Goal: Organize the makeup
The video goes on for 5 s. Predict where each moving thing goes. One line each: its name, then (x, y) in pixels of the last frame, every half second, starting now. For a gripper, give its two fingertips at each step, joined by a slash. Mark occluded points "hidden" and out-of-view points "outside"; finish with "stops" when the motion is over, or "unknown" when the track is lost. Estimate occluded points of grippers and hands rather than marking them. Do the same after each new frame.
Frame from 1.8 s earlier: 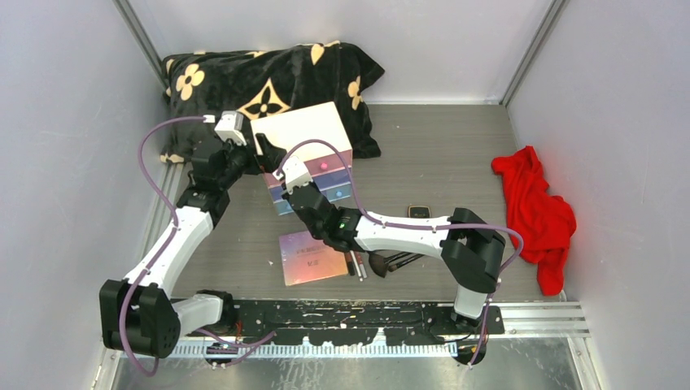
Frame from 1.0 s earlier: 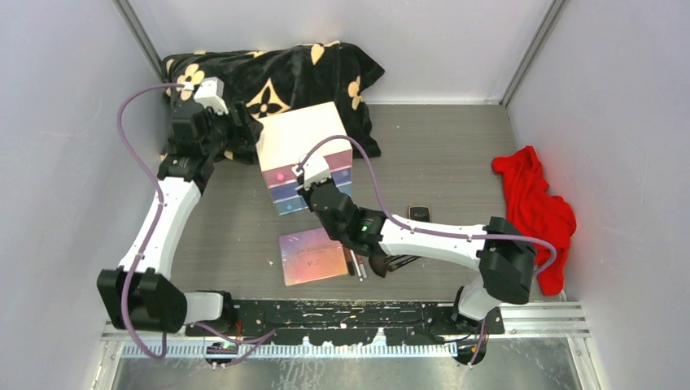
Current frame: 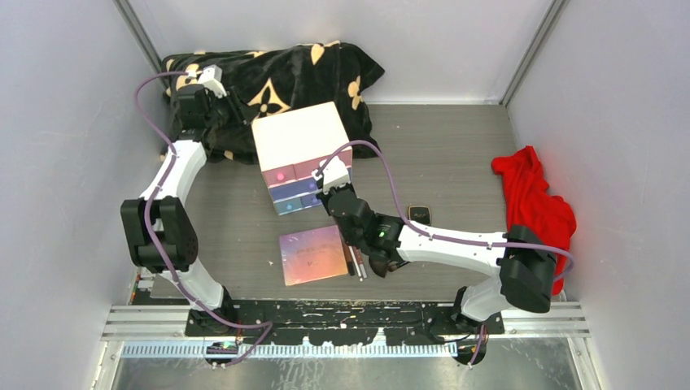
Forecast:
small wooden drawer organizer: (304, 157) (308, 160) (311, 163) (314, 166) stops
small pink drawer: (277, 165) (284, 170) (293, 176) (299, 180) stops
robot's left gripper: (247, 114)/(257, 111) (256, 111)/(263, 108) (261, 134)/(268, 131) (250, 145)/(271, 136) (227, 116)/(250, 109) (236, 117)/(259, 115) (260, 128)/(288, 131) (262, 143)/(292, 147) stops
robot's right gripper: (327, 182)/(332, 180) (329, 183)/(334, 181) (323, 189)/(330, 186) (316, 196)/(327, 187) (313, 195)/(325, 185) (310, 193)/(323, 182) (310, 194)/(322, 183) (310, 194)/(322, 183) (310, 197)/(322, 187) (304, 195)/(315, 184) (304, 187)/(304, 187)

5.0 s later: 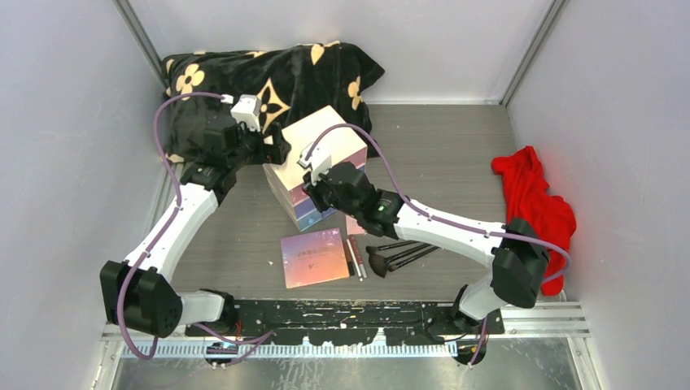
robot's right gripper: (304, 188)/(305, 188) (306, 199)/(312, 193) (302, 197)/(308, 191) (302, 195)/(308, 191) (311, 196)/(316, 193) (329, 203)/(333, 200) (309, 197)/(319, 188) (306, 196)/(315, 187) (311, 194)/(311, 193) (308, 197)/(315, 190) (302, 195)/(311, 186)

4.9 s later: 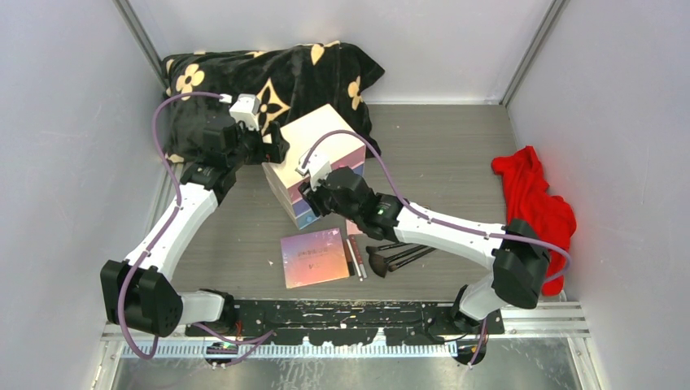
small pink drawer: (296, 179) (296, 179) (296, 179) (296, 179) (296, 179) (296, 179) (296, 179) (296, 179) (296, 179) (304, 185) (315, 190)
robot's right gripper: (303, 196)/(312, 187) (299, 198)/(308, 189) (302, 193)/(308, 188) (313, 195)/(315, 193) (309, 204)/(320, 194) (299, 196)/(310, 185) (299, 193)/(311, 182) (302, 188)/(304, 187) (302, 191)/(306, 187) (314, 199)/(318, 196) (327, 205)/(331, 201)

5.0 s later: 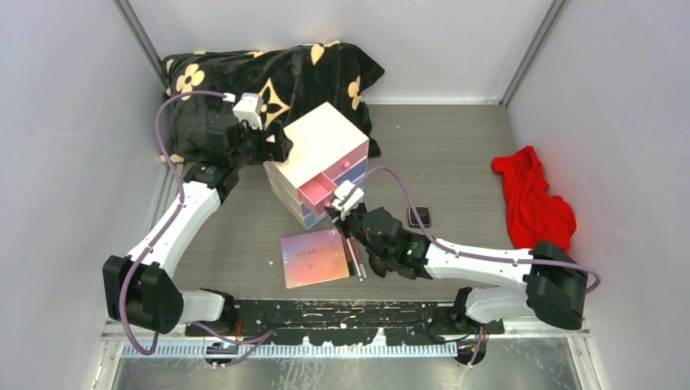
small pink drawer: (316, 191) (327, 197) stops
robot's right gripper: (328, 205)/(332, 202) (341, 211)/(345, 207) (350, 213)/(354, 210) (367, 216)/(368, 215) (372, 204)/(406, 190) (377, 208)/(406, 197) (371, 246)/(390, 236) (359, 249)/(376, 241) (362, 256)/(376, 250) (361, 263)/(372, 258) (364, 264)/(374, 259)

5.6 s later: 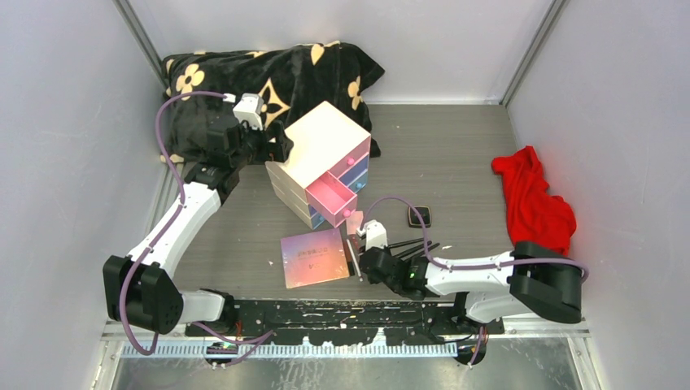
red lip gloss tube with silver cap: (360, 255) (366, 250) (371, 244) hidden hidden hidden hidden hidden (361, 255) (358, 256) hidden
robot's right gripper: (365, 265)/(369, 263) (367, 257)/(370, 254) (376, 250)/(380, 248) (379, 249)/(383, 247) (379, 258)/(383, 256) (368, 261)/(385, 254) (371, 261)/(380, 258) (373, 254)/(379, 252) (372, 257)/(382, 253) (355, 254)/(369, 251) (353, 251)/(363, 252)

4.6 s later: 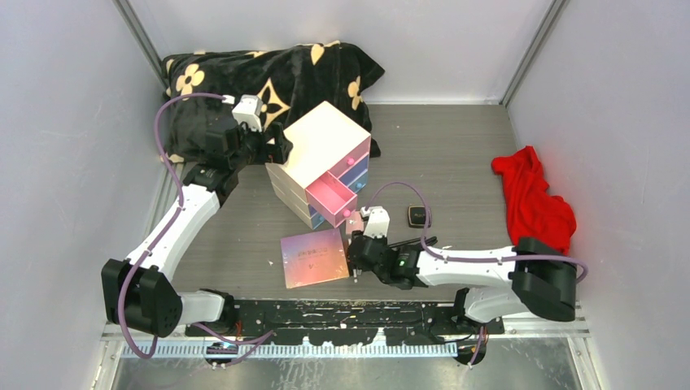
red lip gloss tube with silver cap: (358, 256) hidden hidden hidden hidden (384, 229) (373, 205) (356, 204) (342, 205) (336, 200) (334, 193)
robot's right gripper: (353, 253)/(366, 251) (355, 252)/(365, 253) (358, 258)/(369, 259) (363, 259)/(365, 260) (371, 261)/(374, 260) (391, 241)/(395, 240) (370, 213)/(373, 212) (358, 212)/(361, 210) (339, 208)/(342, 206) (340, 210)/(343, 209) (335, 199)/(338, 198)

